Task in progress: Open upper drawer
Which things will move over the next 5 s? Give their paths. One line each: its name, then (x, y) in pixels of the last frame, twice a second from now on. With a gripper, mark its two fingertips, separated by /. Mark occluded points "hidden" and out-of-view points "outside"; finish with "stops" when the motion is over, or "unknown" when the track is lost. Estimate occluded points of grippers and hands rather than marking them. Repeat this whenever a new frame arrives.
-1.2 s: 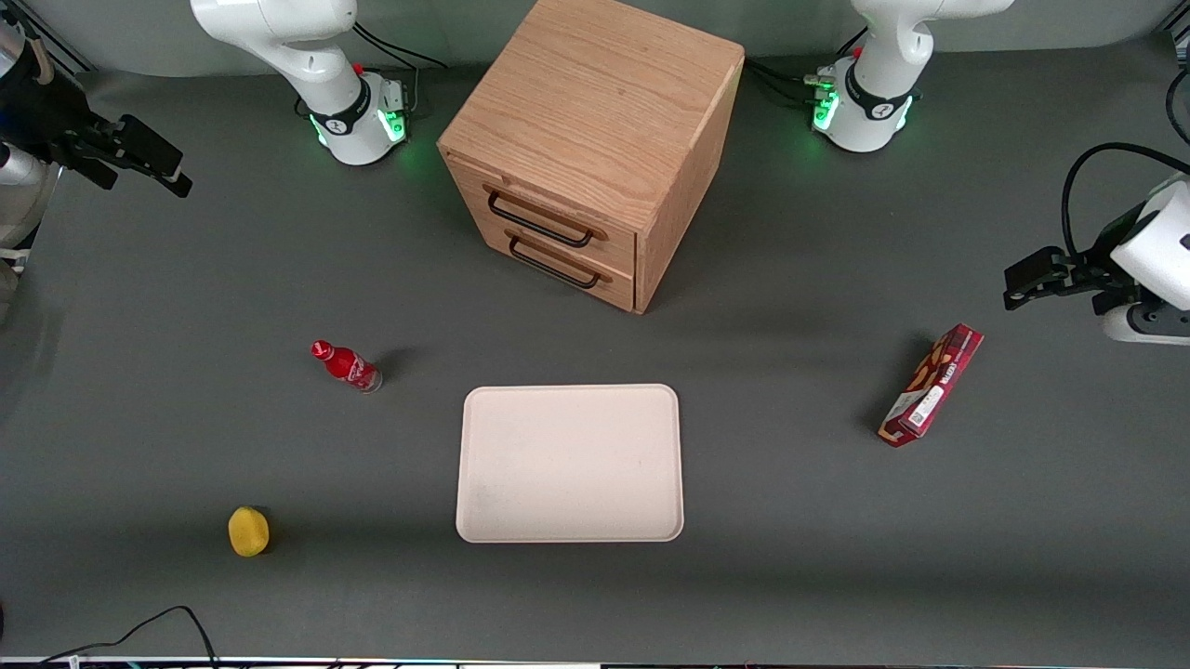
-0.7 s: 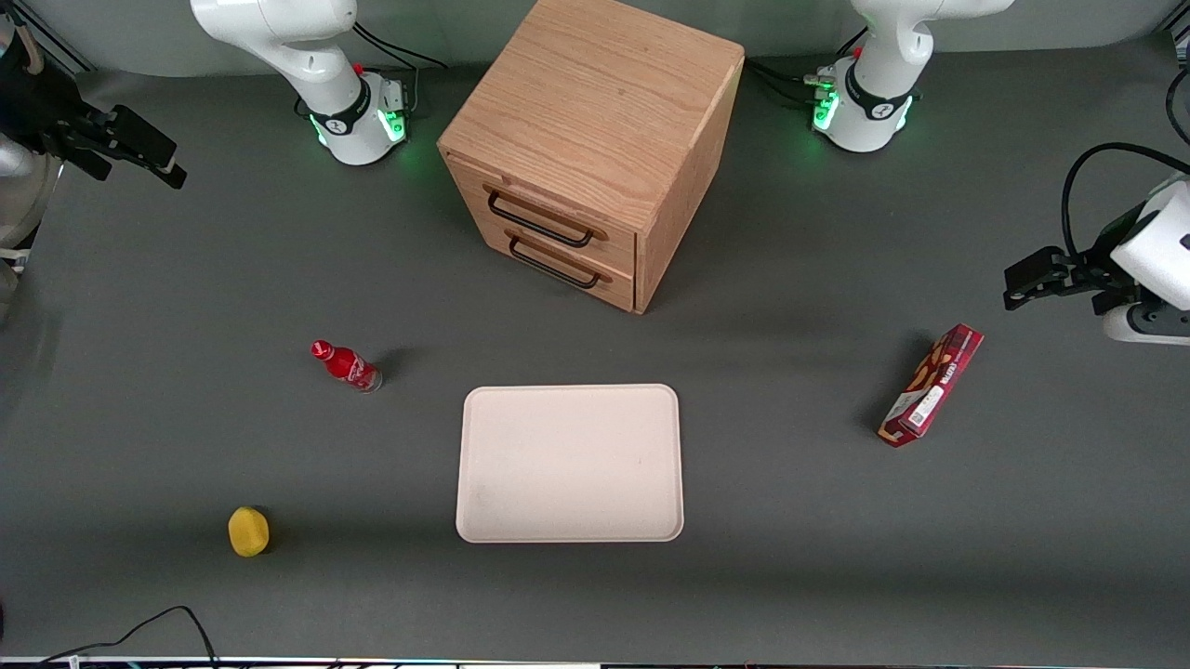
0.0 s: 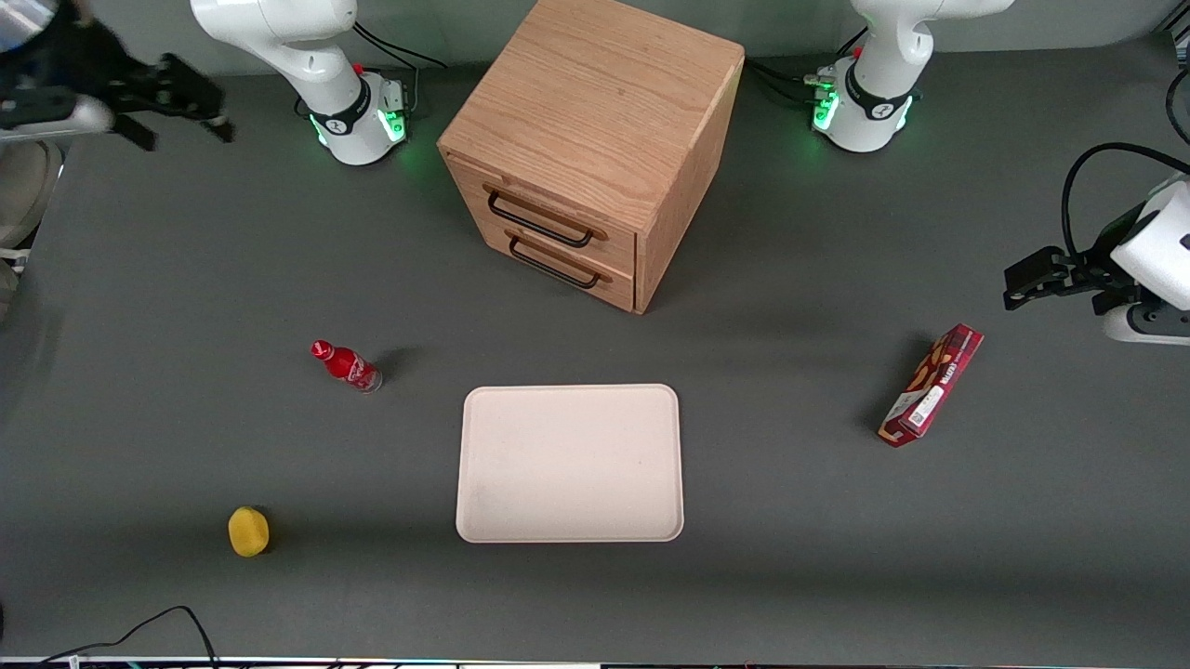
upper wooden drawer with black handle: (576, 158) (576, 158) (576, 158) (576, 158) (576, 158) (576, 158) (576, 159) (573, 165) (562, 185) (546, 210) (534, 232)
gripper: (156, 146)/(228, 138) (306, 178)/(362, 129) (430, 249)/(465, 189) (487, 274)/(515, 216) (496, 275)/(522, 221) (503, 272)/(529, 220) (509, 274)/(535, 223) (508, 283)/(535, 233) (497, 306)/(525, 257) (477, 336)/(507, 288) (462, 360)/(493, 312)

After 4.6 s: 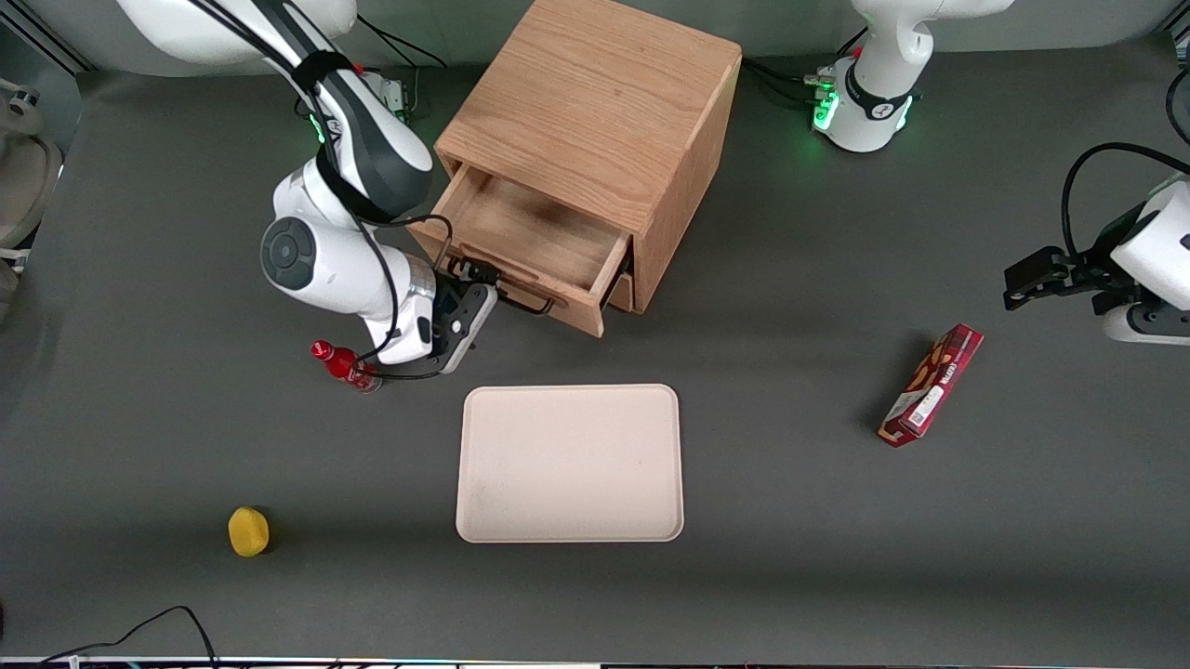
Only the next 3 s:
upper wooden drawer with black handle: (543, 217) (532, 236) (515, 262) (509, 271) stops
gripper: (473, 343)/(503, 295) (459, 364)/(490, 316) (430, 387)/(461, 338) (405, 398)/(434, 346) (344, 368)/(383, 310) (189, 250)/(266, 234) (80, 228)/(155, 241)

